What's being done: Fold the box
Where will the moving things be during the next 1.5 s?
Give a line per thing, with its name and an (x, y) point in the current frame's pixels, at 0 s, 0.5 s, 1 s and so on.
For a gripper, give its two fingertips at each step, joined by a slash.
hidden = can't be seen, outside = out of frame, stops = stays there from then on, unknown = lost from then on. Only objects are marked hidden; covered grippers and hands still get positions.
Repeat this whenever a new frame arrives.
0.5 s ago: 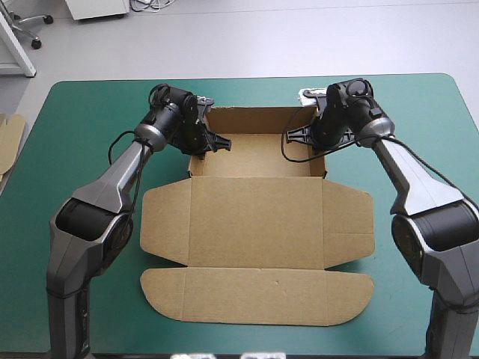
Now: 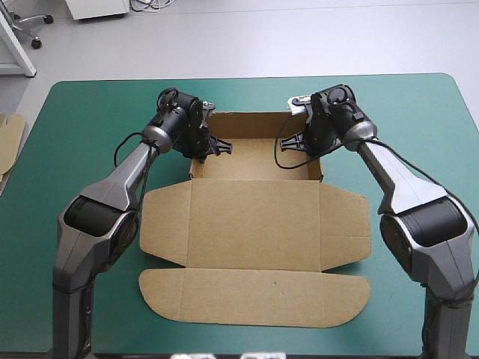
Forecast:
left gripper: (201, 164)/(206, 162) (201, 164)/(206, 162) (203, 162)/(209, 161) (197, 152)/(223, 155)
right gripper: (307, 160)/(313, 161) (307, 160)/(313, 161) (302, 161)/(309, 162) (305, 150)/(328, 150)

